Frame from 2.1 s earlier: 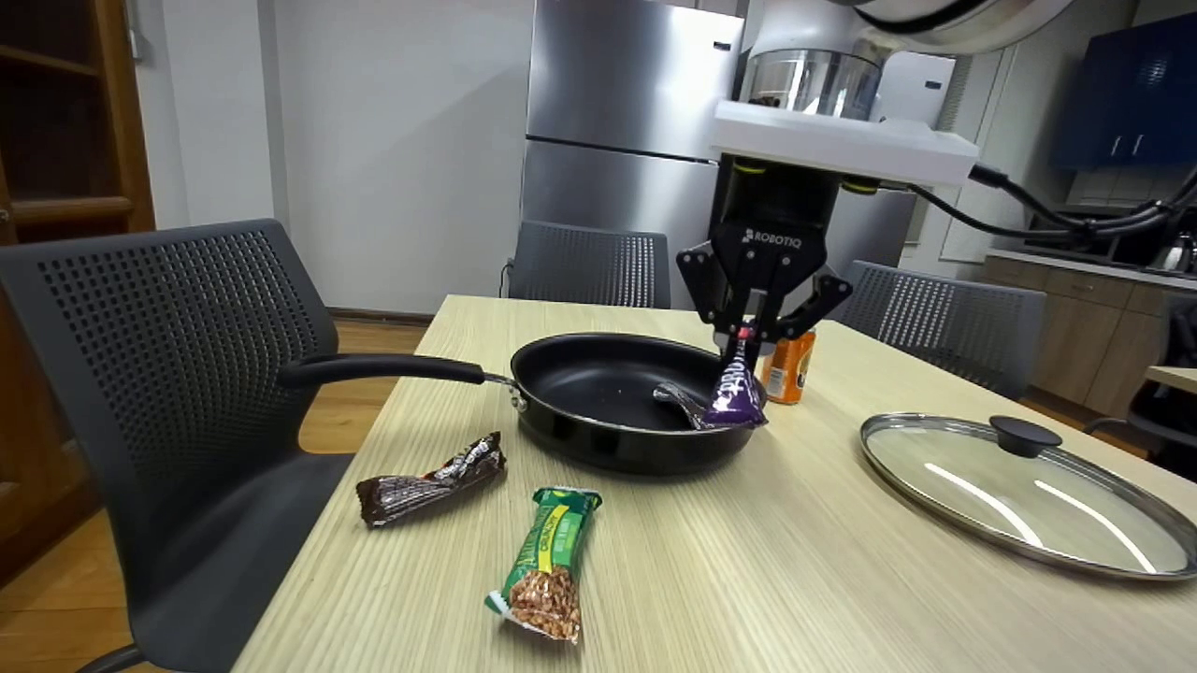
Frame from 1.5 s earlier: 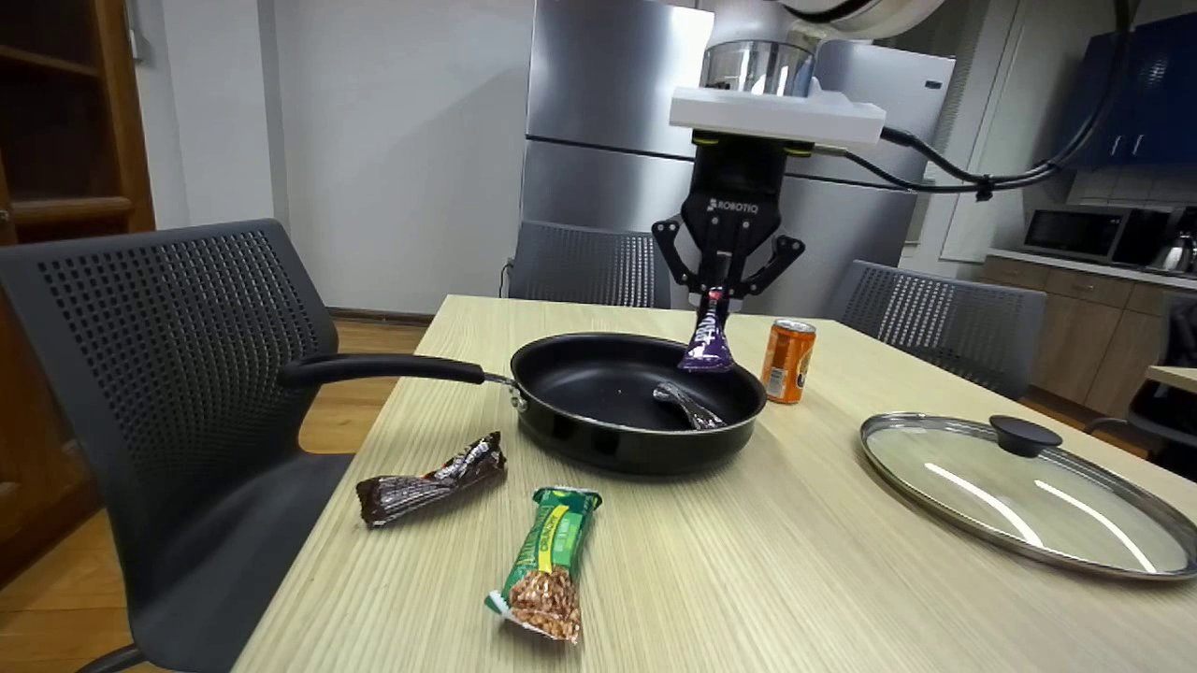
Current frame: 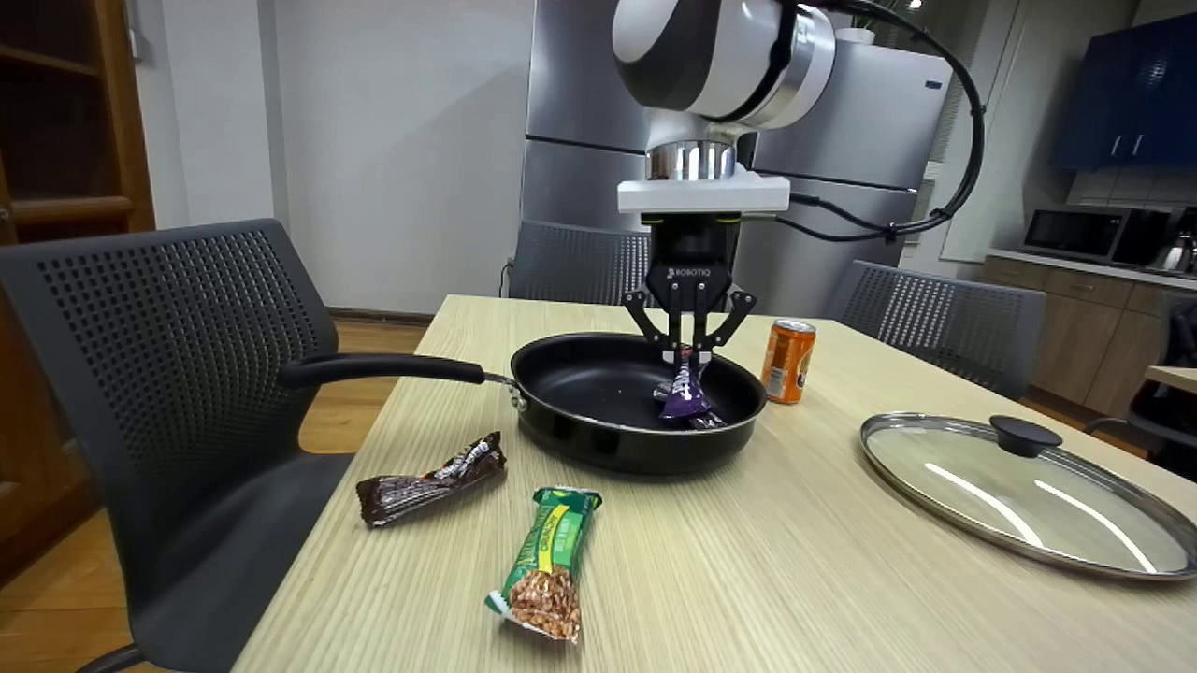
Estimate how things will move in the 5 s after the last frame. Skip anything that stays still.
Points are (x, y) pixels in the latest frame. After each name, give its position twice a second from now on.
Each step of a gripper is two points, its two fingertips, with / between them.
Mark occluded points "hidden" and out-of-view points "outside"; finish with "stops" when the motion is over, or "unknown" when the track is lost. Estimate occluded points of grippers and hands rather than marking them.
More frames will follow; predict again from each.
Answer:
purple candy bar: (686, 387) (677, 396) (668, 404) (664, 408) (664, 408) (664, 408) (664, 408) (664, 408) hidden hidden (664, 408)
gripper: (692, 390)/(680, 390) (709, 386)/(661, 385) (722, 360)/(635, 356) (724, 364)/(627, 357) (734, 414)/(620, 406) (725, 460)/(598, 457) (703, 495)/(566, 497) (701, 499)/(565, 501) (692, 507)/(557, 507) (665, 519)/(537, 510) (644, 520)/(522, 509)

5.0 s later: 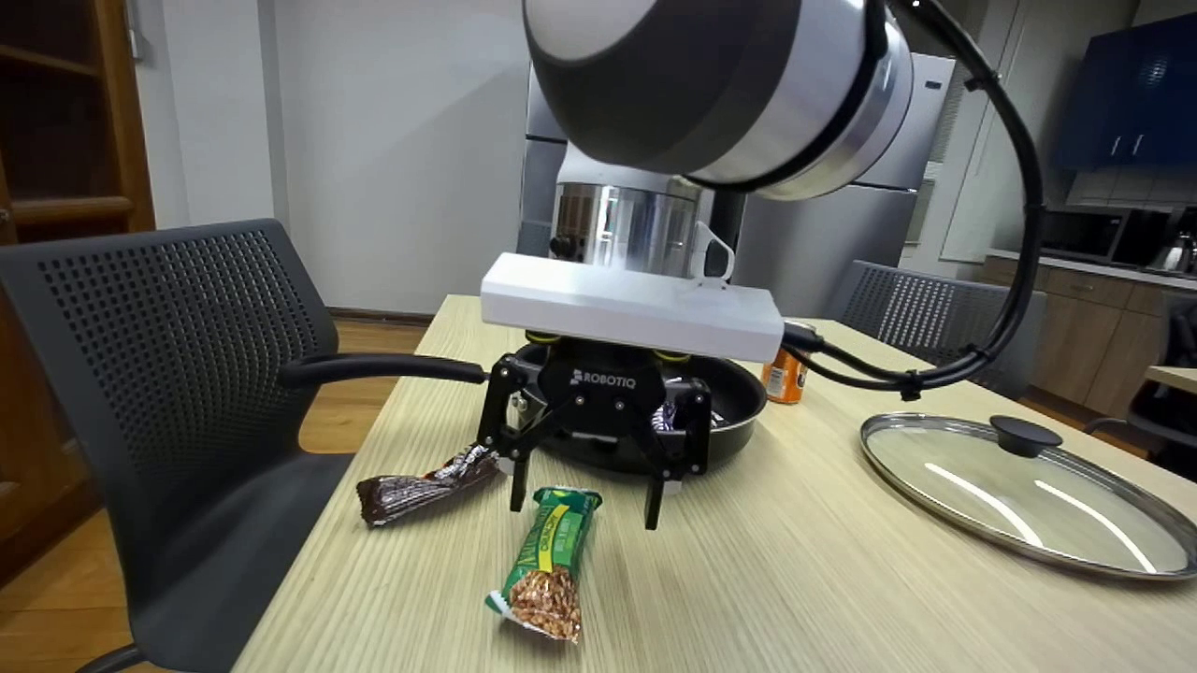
green granola bar: (550, 561) (550, 561) (546, 559) (532, 523) (540, 465) (571, 405) (613, 355) (648, 332) (645, 341) (634, 364) (622, 382)
gripper: (644, 520)/(522, 509) (620, 533)/(522, 524) (586, 534)/(536, 529) (569, 511)/(518, 507) (565, 438)/(516, 431) (592, 378)/(547, 370) (644, 344)/(605, 337) (678, 323)/(642, 317) (667, 334)/(632, 330) (659, 363)/(625, 360) (646, 382)/(613, 379)

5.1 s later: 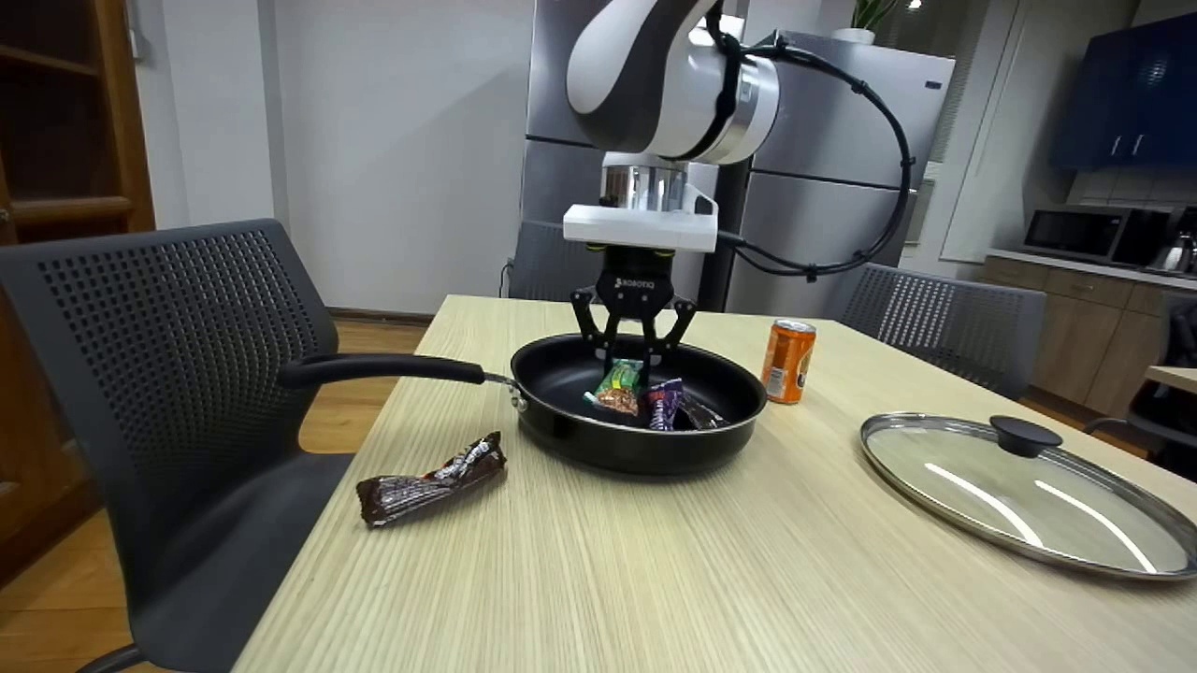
gripper: (642, 385)/(610, 382) (634, 393)/(600, 389) (646, 378)/(574, 368) (629, 353)/(552, 342) (601, 351)/(516, 337) (562, 381)/(465, 366) (541, 419)/(435, 405) (539, 454)/(429, 442) (527, 472)/(421, 460) (503, 475)/(405, 462) (461, 474)/(422, 469)

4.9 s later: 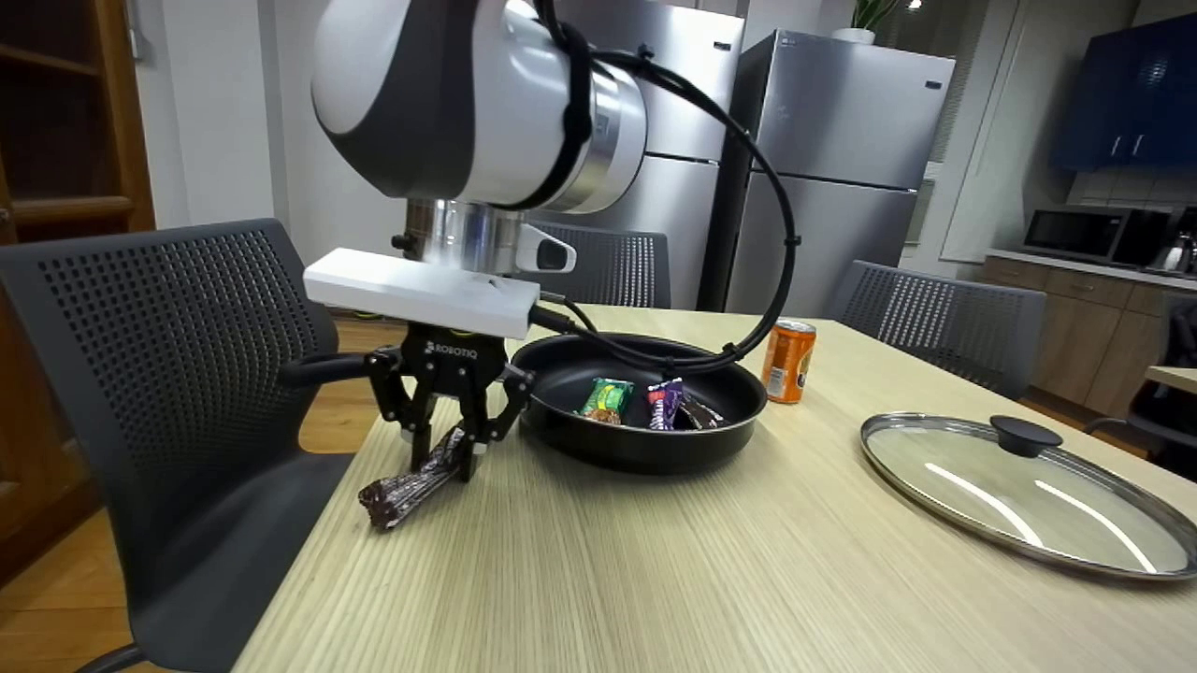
dark brown candy bar: (417, 480) (405, 470) (414, 431) (430, 390) (517, 358) (600, 328) (622, 335) (608, 343) (595, 353) (584, 363) (576, 380)
gripper: (467, 477)/(420, 470) (442, 461)/(415, 457) (432, 424)/(405, 419) (462, 384)/(436, 379) (542, 346)/(519, 340) (621, 330)/(601, 324) (646, 342)/(626, 337) (629, 350)/(609, 346) (612, 364)/(594, 360) (596, 374)/(578, 370) (596, 370)/(567, 363)

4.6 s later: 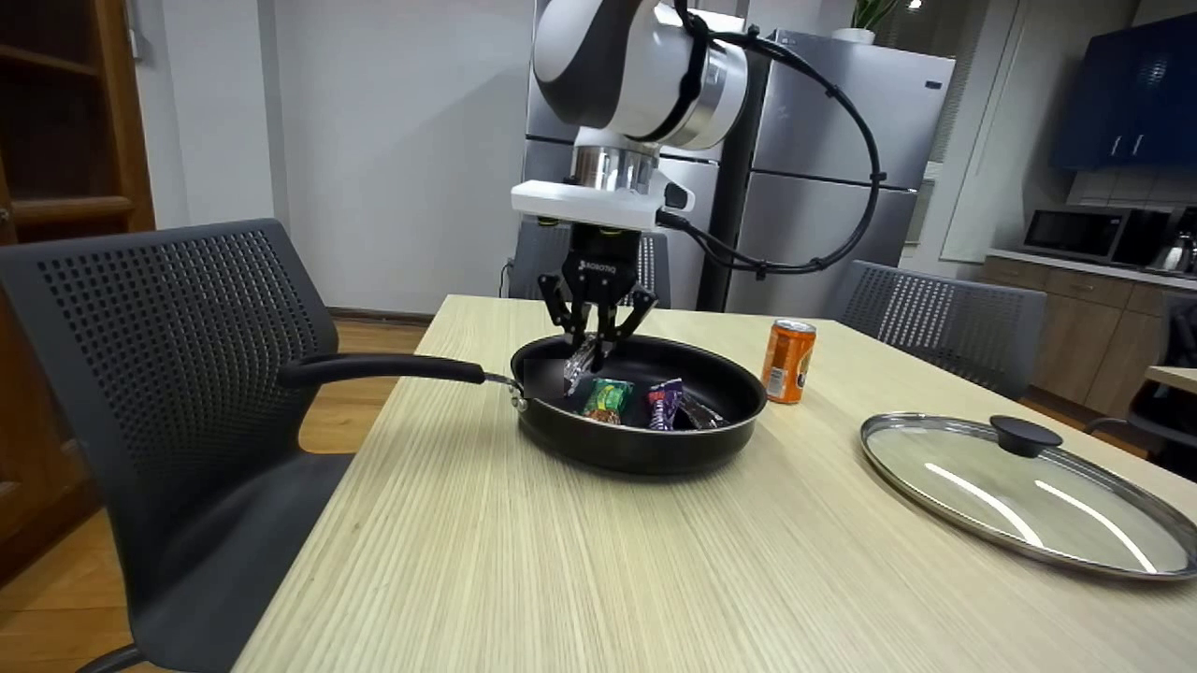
dark brown candy bar: (582, 365) (574, 384) (570, 393) stops
gripper: (594, 372)/(576, 369) (600, 370)/(562, 362) (616, 362)/(545, 345) (621, 339)/(547, 322) (647, 324)/(567, 304) (709, 317)/(621, 299) (781, 293)/(690, 278) (854, 291)/(761, 278) (913, 303)/(816, 291) (981, 343)/(874, 330) (1058, 382)/(939, 362)

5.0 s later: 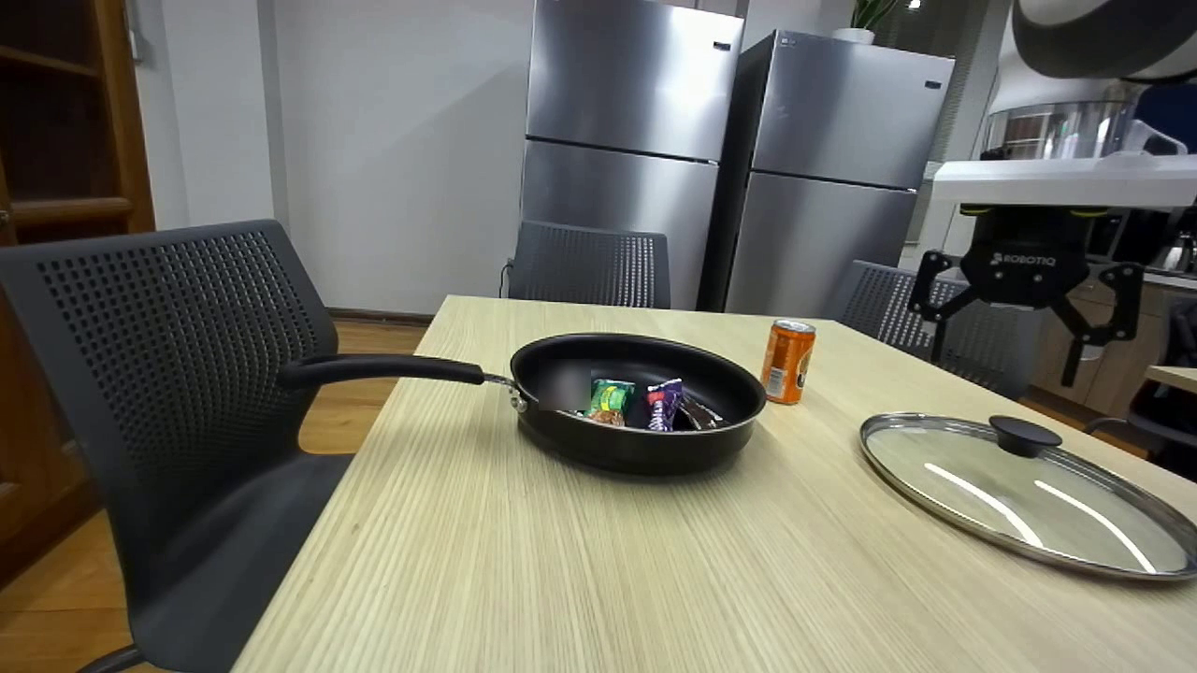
glass lid with black knob: (1029, 492) (1029, 492) (1029, 492) (1029, 492) (1029, 492) (1029, 492) (1032, 494) (1037, 498) (1040, 498) (1041, 484) (1036, 451)
gripper: (1058, 382)/(939, 362) (1125, 415)/(994, 388) (1117, 416)/(990, 385) (1118, 421)/(990, 390) (1105, 427)/(984, 396) (1096, 437)/(982, 407) (1098, 451)/(987, 421) (1072, 457)/(998, 437) (1073, 458)/(999, 438) (1079, 442)/(1003, 422) (1077, 409)/(999, 390)

